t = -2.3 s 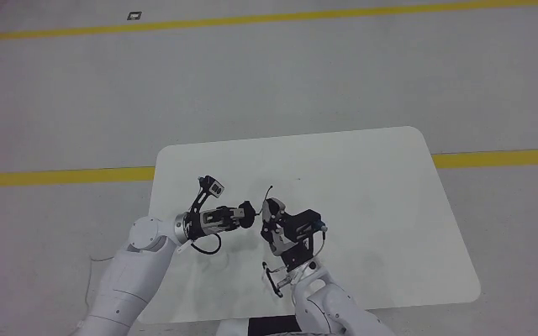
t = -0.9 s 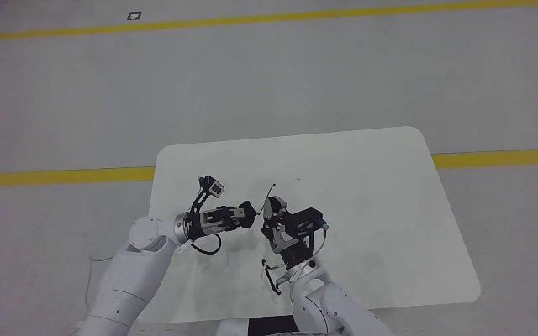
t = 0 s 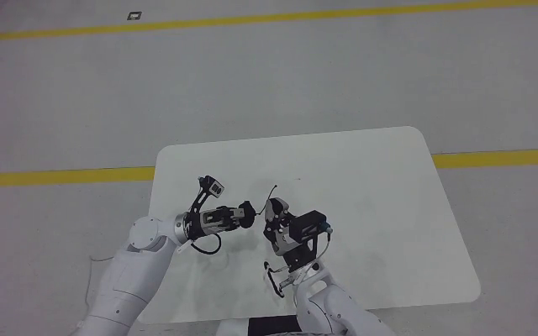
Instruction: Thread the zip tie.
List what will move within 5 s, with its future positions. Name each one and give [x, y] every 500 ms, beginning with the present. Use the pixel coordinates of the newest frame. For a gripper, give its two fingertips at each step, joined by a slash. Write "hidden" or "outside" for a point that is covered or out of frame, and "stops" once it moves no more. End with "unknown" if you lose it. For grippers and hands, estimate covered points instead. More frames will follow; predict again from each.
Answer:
black zip tie: [267, 199] [267, 199] [274, 197] [282, 194] [280, 194] [274, 194] [272, 195] stops
robot's right gripper: [268, 199]/[268, 199] [268, 199]/[268, 199] [270, 197]/[270, 197] [284, 194]/[285, 194] [279, 195]/[280, 195] [273, 195]/[273, 195] [271, 195]/[271, 195] [271, 196]/[271, 196] stops

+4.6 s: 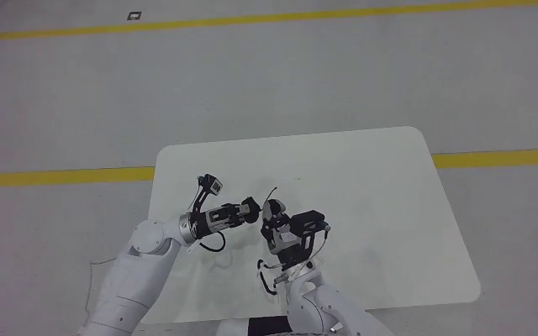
black zip tie: [266, 199] [271, 198] [268, 201] [268, 203] [266, 204] [266, 204] [266, 204] [266, 204] [266, 204] [266, 204] [253, 199]
robot's left gripper: [259, 207]/[258, 206] [259, 207]/[258, 206] [259, 207]/[258, 206] [259, 207]/[258, 206] [259, 207]/[258, 206] [259, 207]/[258, 206] [259, 207]/[258, 206] [259, 207]/[258, 206] [259, 207]/[258, 206] [259, 206]/[259, 206] [243, 204]/[243, 204]
robot's right gripper: [266, 200]/[266, 200] [269, 199]/[270, 199] [267, 202]/[268, 202] [257, 205]/[283, 201] [265, 210]/[307, 205] [265, 210]/[307, 205] [265, 210]/[307, 205] [265, 210]/[307, 205] [264, 210]/[303, 205] [259, 222]/[293, 215] [268, 215]/[285, 221]

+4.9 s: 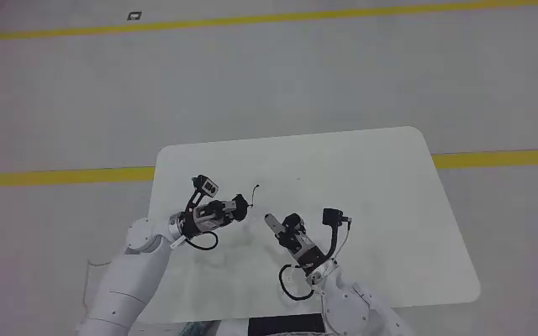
robot's right gripper: [266, 216]/[288, 219] [269, 210]/[273, 226] [273, 207]/[266, 226] [276, 201]/[258, 227] [279, 196]/[254, 223] [281, 193]/[253, 220] [262, 202]/[254, 210] [259, 205]/[253, 211] [258, 205]/[255, 208] [259, 203]/[253, 208] [258, 202]/[256, 204]

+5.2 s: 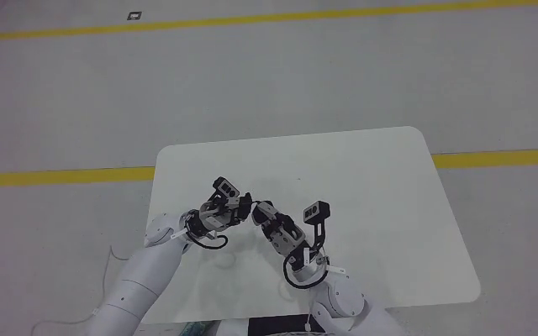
black zip tie: [254, 202] [254, 195] [252, 193] [253, 193] [246, 192] [251, 197] [255, 202] [261, 202] [268, 202] stops
robot's right gripper: [258, 202]/[258, 202] [263, 202]/[263, 202] [262, 201]/[259, 205] [261, 199]/[255, 204] [260, 199]/[260, 200] [263, 199]/[263, 199] [270, 197]/[270, 197] [277, 196]/[276, 196] stops

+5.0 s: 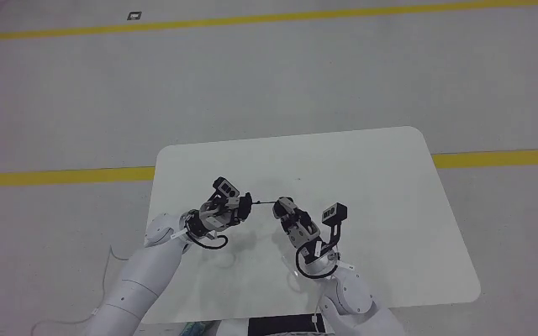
robot's right gripper: [280, 197]/[279, 197] [281, 197]/[281, 197] [282, 196]/[282, 196] [284, 195]/[283, 195] [286, 195]/[286, 195] [290, 195]/[290, 195] [291, 195]/[290, 196] [313, 184]/[289, 208] [316, 182]/[292, 208] [355, 183]/[323, 203] [355, 183]/[323, 203]

